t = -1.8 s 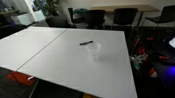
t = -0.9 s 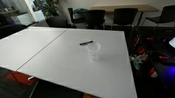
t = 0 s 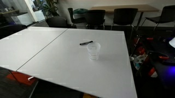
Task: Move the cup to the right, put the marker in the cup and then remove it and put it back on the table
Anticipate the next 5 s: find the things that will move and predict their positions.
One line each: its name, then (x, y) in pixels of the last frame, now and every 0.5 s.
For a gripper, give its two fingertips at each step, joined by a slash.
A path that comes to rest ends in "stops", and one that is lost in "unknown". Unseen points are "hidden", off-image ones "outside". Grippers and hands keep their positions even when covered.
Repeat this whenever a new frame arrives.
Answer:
gripper: outside outside (104, 1)/(111, 4) (100, 14)/(105, 18) (96, 25)/(101, 30) (94, 30)/(99, 35) (93, 31)/(98, 36) (90, 35)/(95, 40) (89, 39)/(94, 45) (88, 45)/(92, 49) (88, 48)/(89, 49)

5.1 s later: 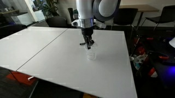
clear plastic cup: (91, 51) (88, 48) (82, 37) (79, 27) (78, 21) (81, 19) (84, 17) (87, 17) (88, 22) (88, 26) (88, 29)
gripper: (88, 48)/(89, 49) (87, 46)/(87, 46) (82, 35)/(82, 35) (80, 25)/(80, 25) (80, 20)/(80, 20) (83, 19)/(82, 19) (86, 17)/(85, 17) (90, 15)/(89, 15) (91, 21)/(90, 21) (90, 24)/(90, 24) (89, 25)/(89, 26)

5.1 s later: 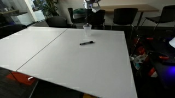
gripper: (89, 25)/(88, 26) (89, 22)/(86, 24) (91, 16)/(89, 19) (95, 15)/(97, 18) (92, 21)/(98, 24) (89, 30)/(96, 33) (84, 36)/(90, 39) (82, 39)/(87, 43) (83, 39)/(86, 43) (83, 39)/(86, 44) (83, 41)/(85, 44)

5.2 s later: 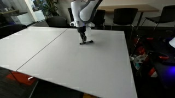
black marker: (86, 42) (86, 42) (86, 41) (90, 32) (99, 19) (101, 11) (102, 7) (100, 1) hidden hidden hidden
gripper: (84, 42)/(85, 43) (84, 42)/(84, 43) (82, 42)/(82, 43) (87, 33)/(88, 34) (97, 21)/(98, 21) (98, 15)/(99, 16) (100, 11)/(102, 11) outside outside (90, 6)/(91, 6) (86, 13)/(88, 13)

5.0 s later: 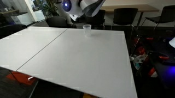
gripper: (86, 13)/(88, 13) (87, 17)/(89, 17) (88, 21)/(89, 21) (87, 23)/(89, 23) (85, 23)/(89, 24) (82, 21)/(89, 22) (82, 14)/(89, 16) (87, 6)/(94, 9) (91, 7)/(95, 10) (92, 10)/(93, 11) (92, 11)/(93, 11)

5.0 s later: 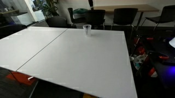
gripper: (92, 11)/(93, 11) (90, 12)/(87, 12) (89, 15)/(84, 14) (93, 16)/(86, 16) (93, 16)/(86, 16) (93, 17)/(85, 17) (93, 19)/(86, 19) (93, 21)/(86, 21) (93, 22)/(85, 22) (91, 24)/(85, 24) (91, 25)/(85, 25)

